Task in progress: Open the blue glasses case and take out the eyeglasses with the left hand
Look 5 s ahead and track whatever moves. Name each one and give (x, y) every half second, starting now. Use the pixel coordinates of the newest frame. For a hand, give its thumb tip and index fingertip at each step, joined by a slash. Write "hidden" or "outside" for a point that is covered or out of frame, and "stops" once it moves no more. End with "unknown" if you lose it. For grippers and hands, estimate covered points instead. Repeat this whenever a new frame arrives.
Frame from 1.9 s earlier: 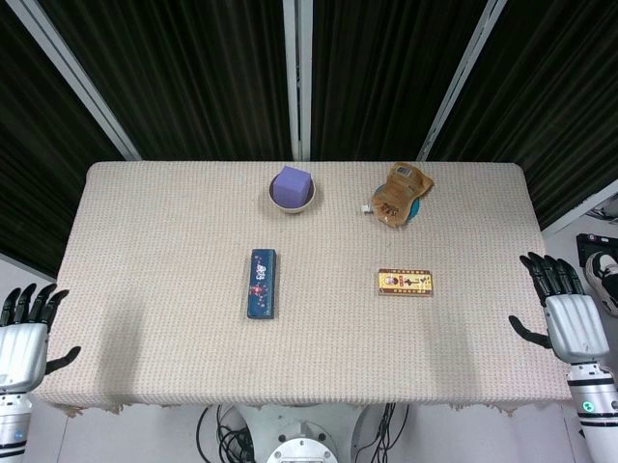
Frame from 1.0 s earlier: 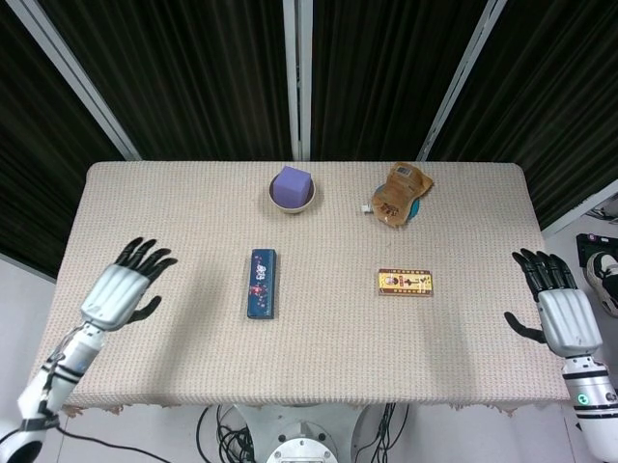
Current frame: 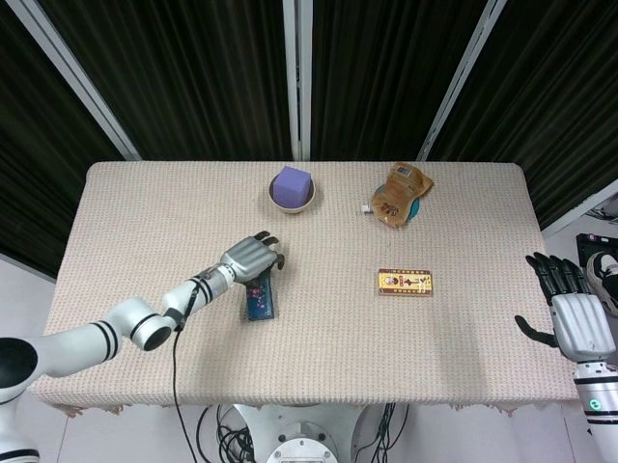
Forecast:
blue glasses case: (259, 285) (235, 289) (235, 289) (235, 289) (235, 289) (234, 285) (233, 278) (233, 270) (233, 264) (237, 270) (245, 286)
wire-rimmed eyeglasses: hidden hidden hidden hidden hidden hidden hidden (237, 277) (237, 277) (238, 283) (236, 298)
left robot hand: (265, 276)/(280, 268) (216, 283)/(230, 269) (229, 295)/(246, 272) (235, 300)/(253, 270) (234, 299)/(252, 267) (230, 296)/(245, 268) (228, 280)/(240, 254) (223, 259)/(231, 234) (226, 265)/(235, 244) (250, 299)/(262, 282) (249, 313)/(259, 299)

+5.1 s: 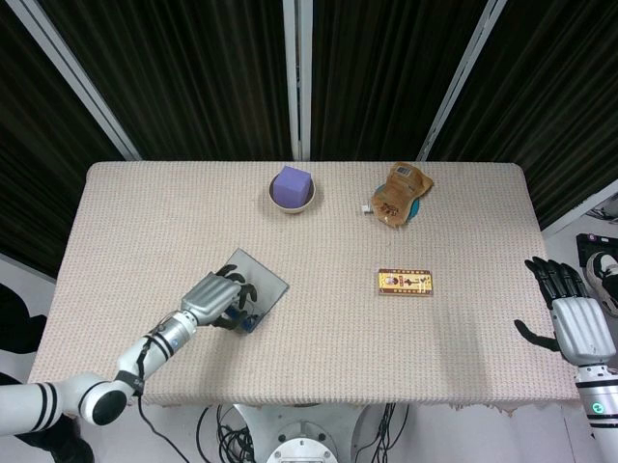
blue glasses case: (246, 290) (246, 290) (246, 290) (278, 286) (295, 285) (292, 285) (283, 292) (263, 289) (235, 281) stops
wire-rimmed eyeglasses: (235, 301) (235, 301) (235, 301) (264, 284) (284, 275) (280, 274) (271, 279) (259, 275) (239, 268) stops
left robot hand: (245, 313)/(255, 300) (203, 309)/(202, 300) (201, 306)/(207, 276) (245, 298)/(258, 263) (268, 296)/(281, 255) (266, 294)/(280, 253) (251, 293)/(269, 254) (238, 280)/(255, 238) (223, 259)/(234, 218) (237, 262)/(245, 242) (234, 259)/(240, 244)
right robot hand: (515, 320)/(525, 260) (515, 318)/(525, 259) (518, 319)/(528, 259) (521, 321)/(533, 261) (521, 320)/(533, 260) (521, 319)/(533, 259) (519, 319)/(530, 259) (521, 320)/(533, 261) (523, 322)/(536, 263) stops

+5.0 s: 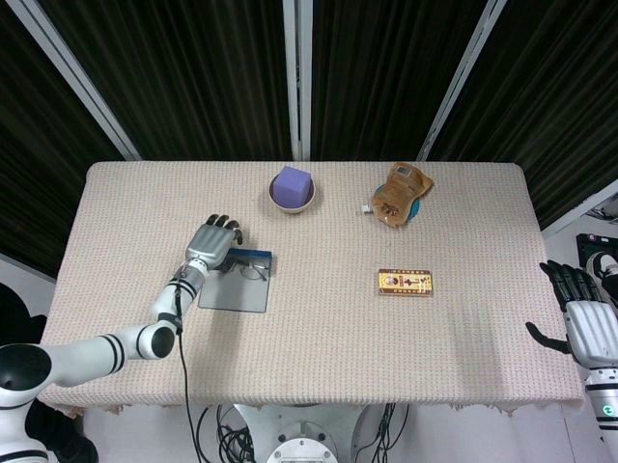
blue glasses case: (235, 280) (235, 280) (235, 278) (241, 269) (247, 258) stops
wire-rimmed eyeglasses: (239, 269) (239, 269) (240, 268) (246, 259) (251, 272) (253, 287) (254, 288) stops
left robot hand: (234, 259)/(240, 244) (233, 258)/(238, 246) (234, 257)/(238, 246) (240, 250)/(244, 238) (243, 242)/(248, 228) (245, 242)/(253, 218) (245, 265)/(252, 250) (241, 287)/(246, 274) (246, 299)/(251, 284) (251, 300)/(254, 289) (253, 296)/(256, 289)

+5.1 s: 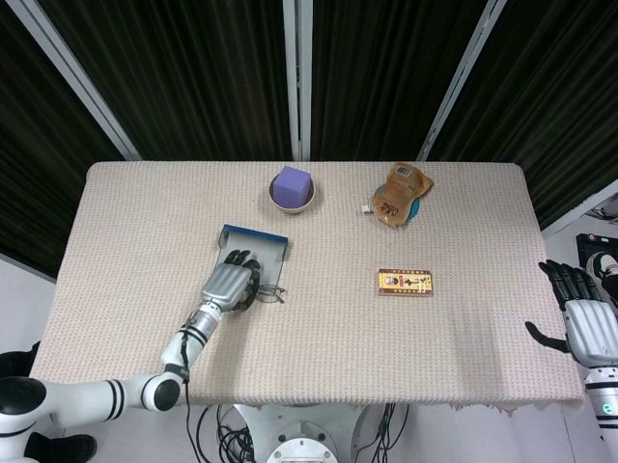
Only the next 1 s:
wire-rimmed eyeglasses: (257, 292) (261, 295) (275, 340)
left robot hand: (253, 295)/(256, 288) (258, 300)/(260, 292) (267, 346)/(279, 329)

